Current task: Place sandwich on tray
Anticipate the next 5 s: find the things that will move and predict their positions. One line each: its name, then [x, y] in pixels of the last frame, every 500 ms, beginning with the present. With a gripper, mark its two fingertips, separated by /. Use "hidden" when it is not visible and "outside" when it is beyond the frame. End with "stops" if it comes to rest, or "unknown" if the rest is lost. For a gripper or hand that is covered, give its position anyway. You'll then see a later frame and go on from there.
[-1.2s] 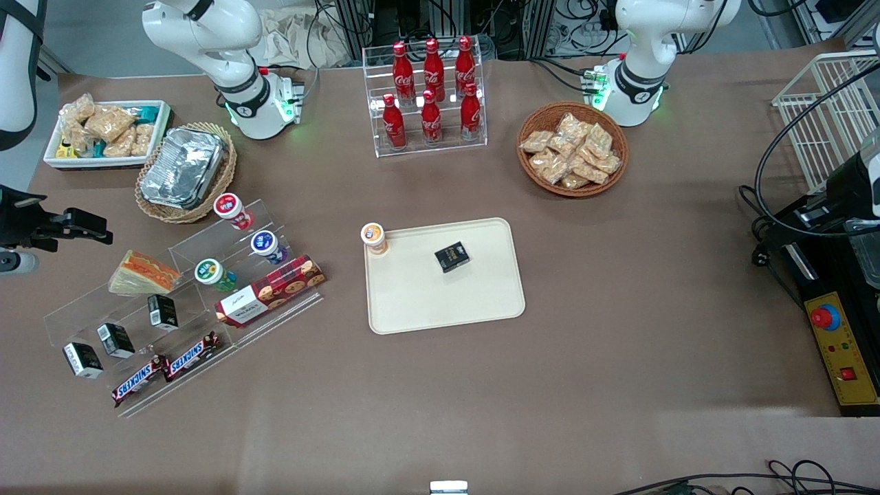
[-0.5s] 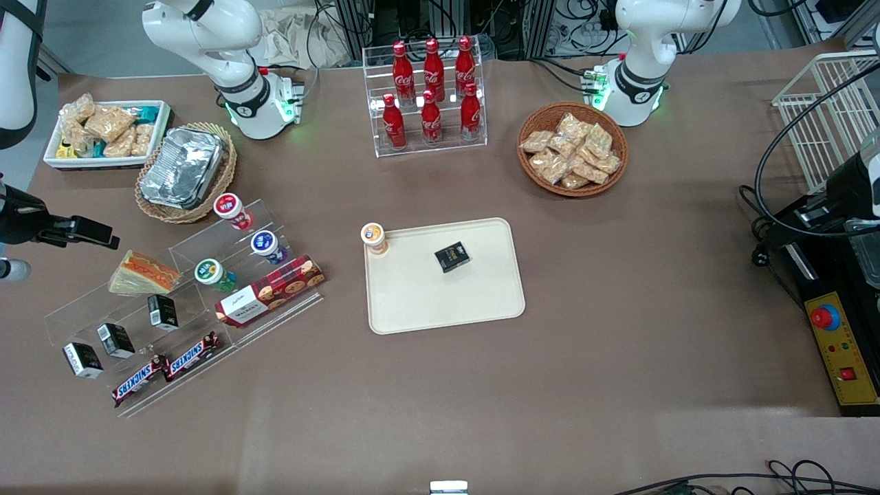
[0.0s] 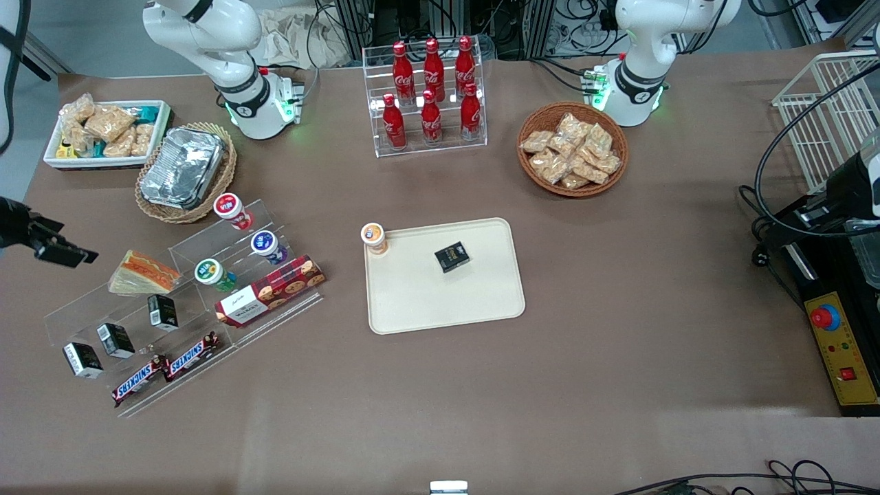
wrapped triangular sandwich: [140, 275] [140, 275] [141, 275] [145, 274] [148, 278] [109, 285] [141, 268] [232, 259] [341, 261] [412, 280] [442, 303]
gripper: [63, 230]/[95, 257] [103, 259]/[111, 300] [118, 257]/[117, 297] [133, 252]/[128, 290] [139, 271]/[134, 292] [104, 281]/[104, 289] [134, 261]/[141, 266] [237, 243]/[245, 244] [333, 233]/[342, 232] [402, 269]/[408, 265] [431, 300]/[435, 295]

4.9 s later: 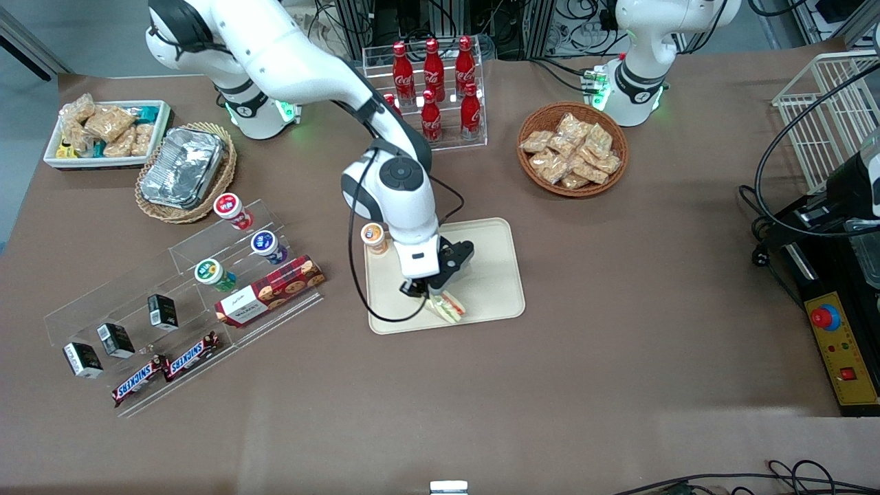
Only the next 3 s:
gripper: [427, 295]/[431, 290] [434, 306]/[435, 300] [438, 301]/[439, 295] [433, 312]/[434, 294] [427, 306]/[433, 271] [326, 285]/[355, 249] [197, 306]/[239, 277]

